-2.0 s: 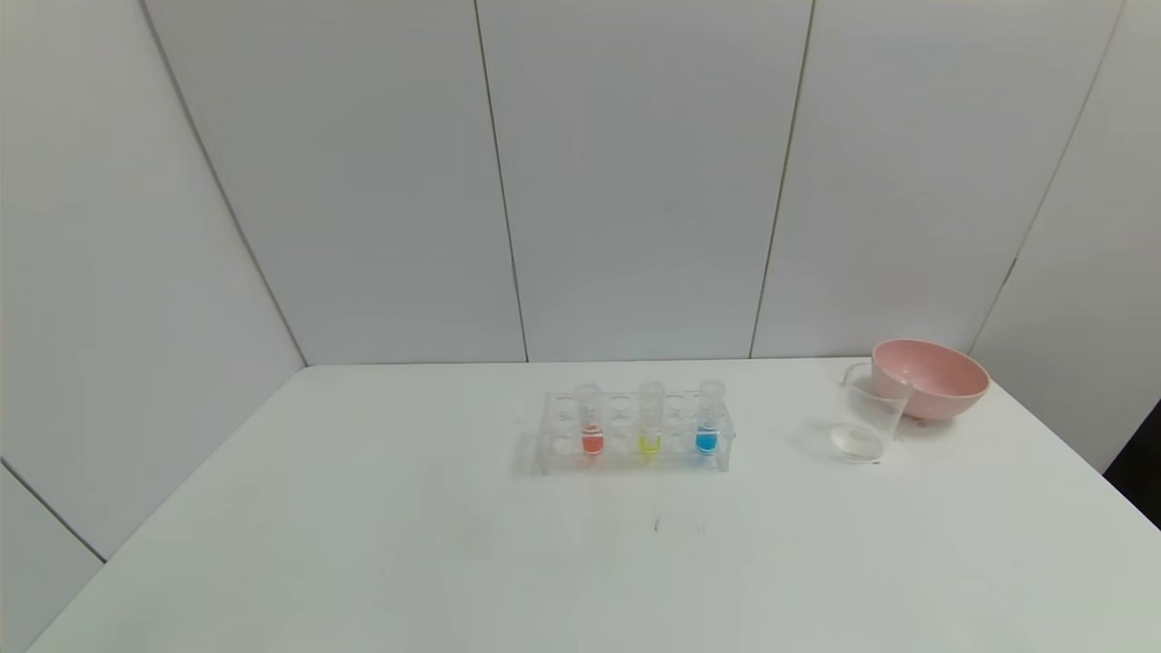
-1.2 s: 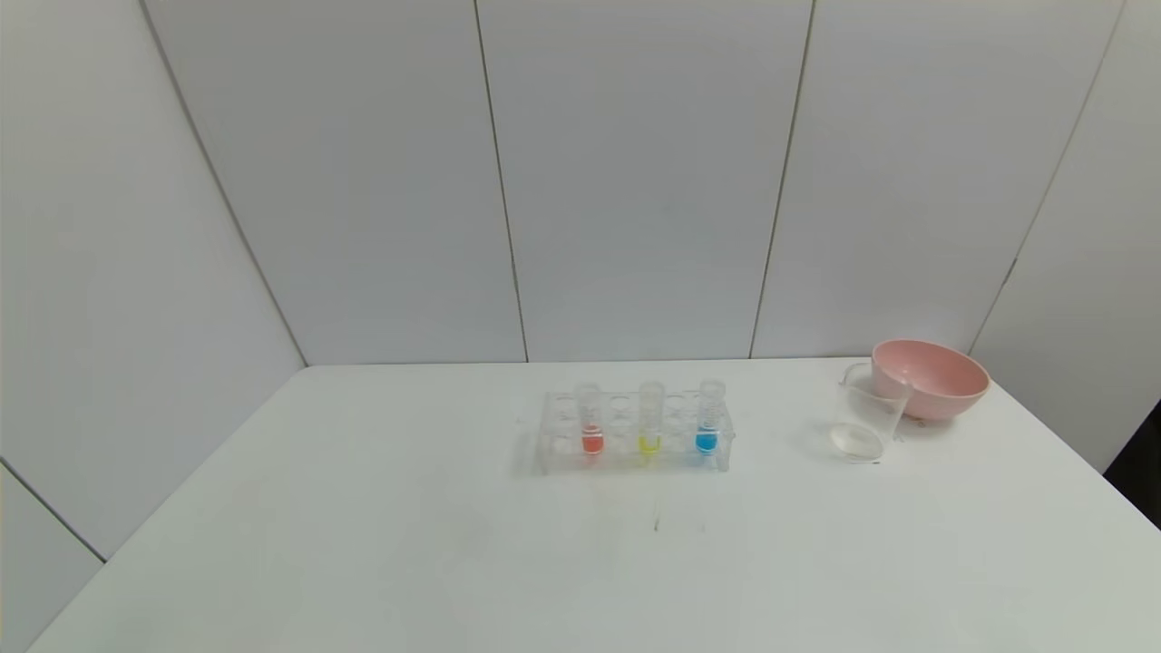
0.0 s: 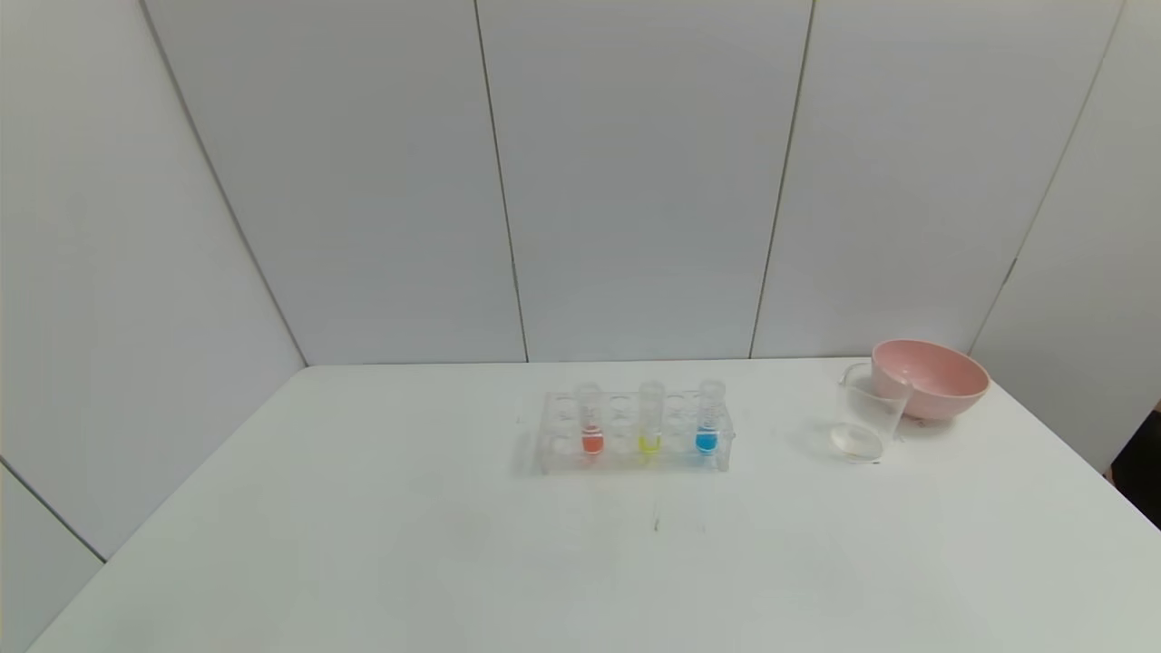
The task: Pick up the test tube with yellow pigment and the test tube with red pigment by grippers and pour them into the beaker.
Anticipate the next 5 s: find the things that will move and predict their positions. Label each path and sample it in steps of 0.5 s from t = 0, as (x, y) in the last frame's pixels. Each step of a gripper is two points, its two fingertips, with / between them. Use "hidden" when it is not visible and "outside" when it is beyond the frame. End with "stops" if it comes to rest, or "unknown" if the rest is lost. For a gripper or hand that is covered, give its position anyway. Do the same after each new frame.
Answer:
robot's right gripper: outside outside (1155, 412)/outside (942, 418)/(1051, 403) (770, 480)/(878, 448) (621, 499)/(728, 468) (556, 467)/(649, 447) (544, 442)/(627, 430) (544, 430)/(621, 420) (556, 408)/(630, 402) (554, 398)/(627, 392)

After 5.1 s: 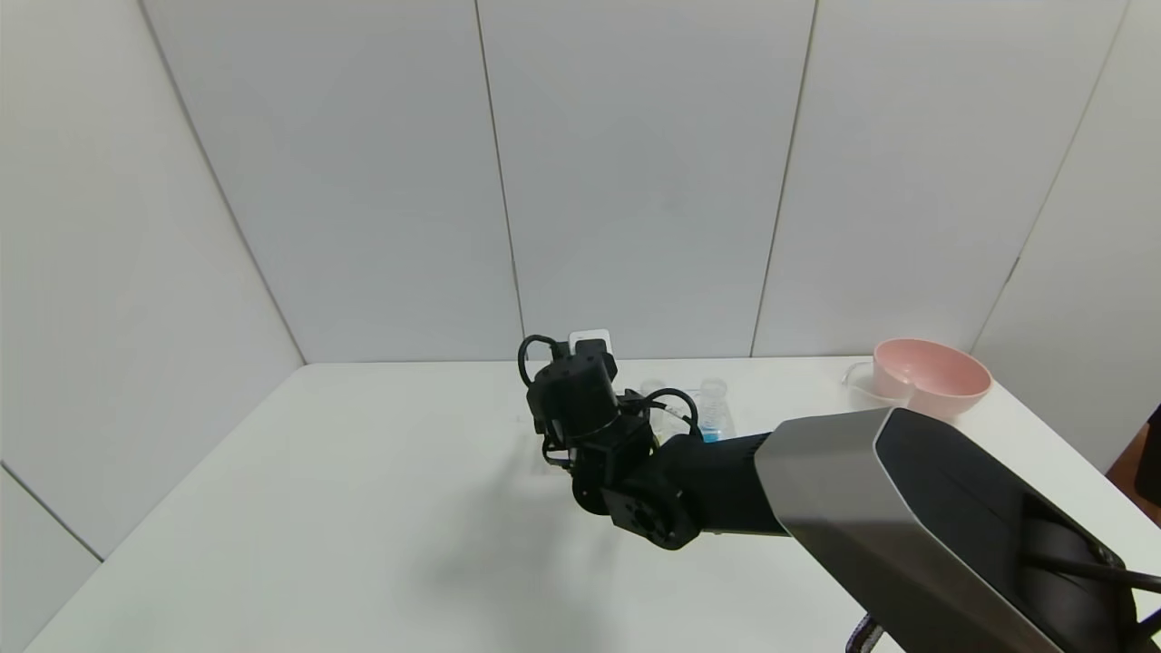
test tube with red pigment: hidden hidden hidden hidden hidden hidden (593, 403) (636, 427) (725, 449) (856, 416) (950, 384)
robot's right gripper: (554, 399)/(627, 392) (555, 405)/(627, 397) (576, 403)/(610, 399) (586, 400)/(606, 398) (588, 399)/(608, 395) (591, 356)/(612, 352) (581, 372)/(603, 365) (601, 429)/(622, 416) (712, 435)/(726, 420) (858, 393)/(863, 379) (938, 382)/(942, 368)

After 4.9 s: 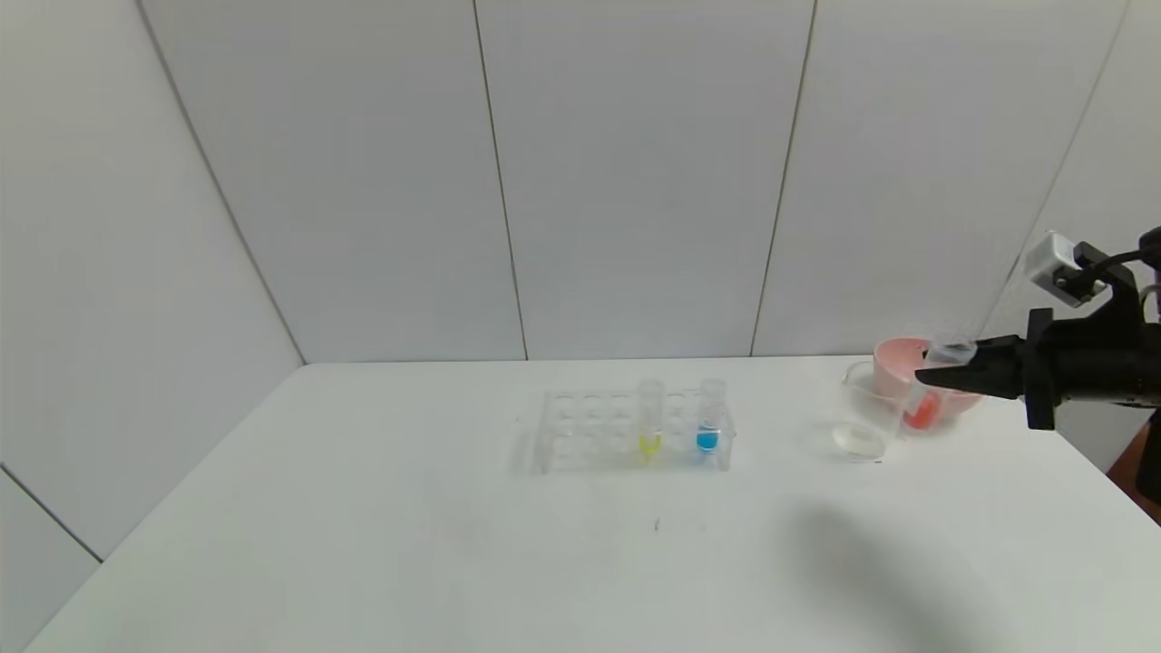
test tube with red pigment: (938, 385) (977, 375) (986, 375) (965, 392) (953, 377) (946, 364) (941, 359) (939, 356) stops
robot's right gripper: (925, 375)/(930, 360) (973, 368)/(974, 352) (971, 373)/(968, 356) (958, 406)/(954, 389) (940, 382)/(938, 364) (932, 370)/(931, 351) (923, 364)/(921, 346) stops

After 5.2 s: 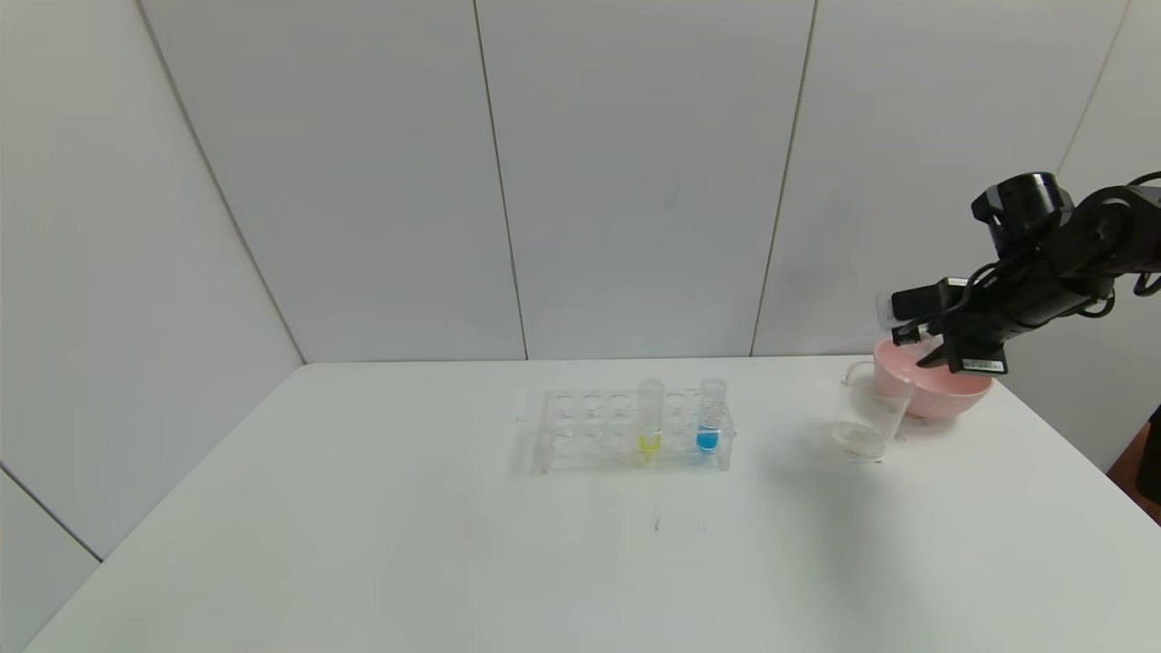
test tube with red pigment: (943, 348) (948, 345) (956, 341) (960, 339) (960, 339) (962, 338) (962, 337) stops
robot's right gripper: (922, 362)/(919, 343) (930, 357)/(928, 338) (940, 353)/(938, 334) (944, 350)/(940, 330) (952, 349)/(947, 329) (960, 352)/(956, 331) (960, 352)/(954, 332) (957, 350)/(952, 330) (967, 347)/(961, 326) stops

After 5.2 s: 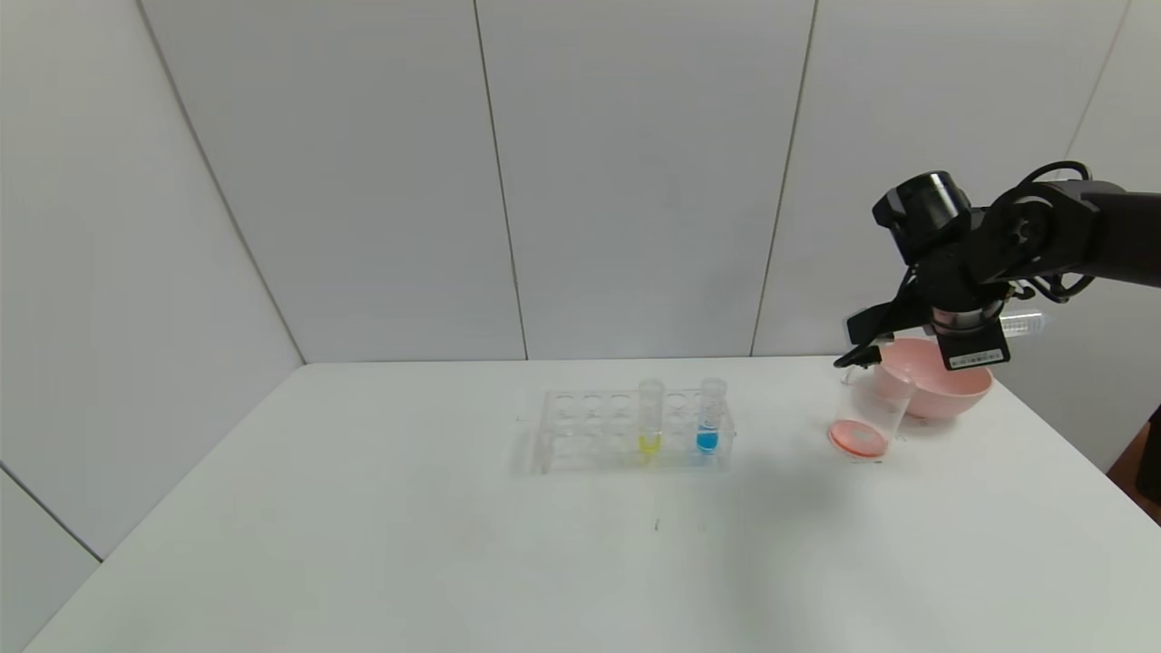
test tube with red pigment: (965, 328) (963, 327) (940, 340) (931, 348) (916, 341) (872, 285) (939, 272) (1014, 263) (1003, 295) (967, 318) (947, 332)
robot's right gripper: (967, 342)/(960, 321) (967, 341)/(960, 320) (933, 358)/(927, 337) (914, 357)/(910, 337) (889, 342)/(893, 324) (852, 267)/(865, 258) (909, 218)/(926, 217) (1012, 232)/(1029, 232) (1008, 275)/(1025, 275) (962, 294)/(978, 293) (941, 315)/(957, 315)

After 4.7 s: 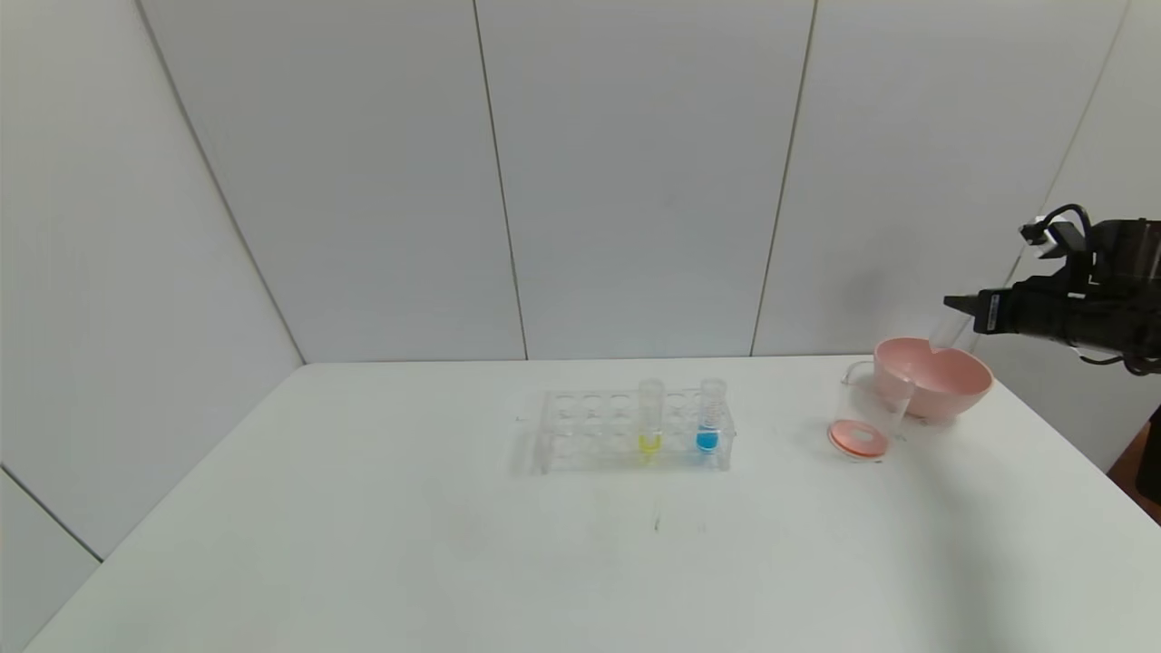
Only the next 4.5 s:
test tube with red pigment: (954, 321) (944, 338) (938, 347) (933, 356) (930, 366) (926, 377) (925, 381) (925, 381) (925, 381) hidden
robot's right gripper: (950, 301)/(966, 301) (939, 320)/(955, 320) (935, 328)/(951, 327) (930, 332)/(956, 331) (921, 330)/(966, 328) (925, 302)/(983, 299) (933, 287)/(1008, 285) (911, 348)/(1003, 344) (860, 397)/(962, 390) (775, 436)/(877, 432)

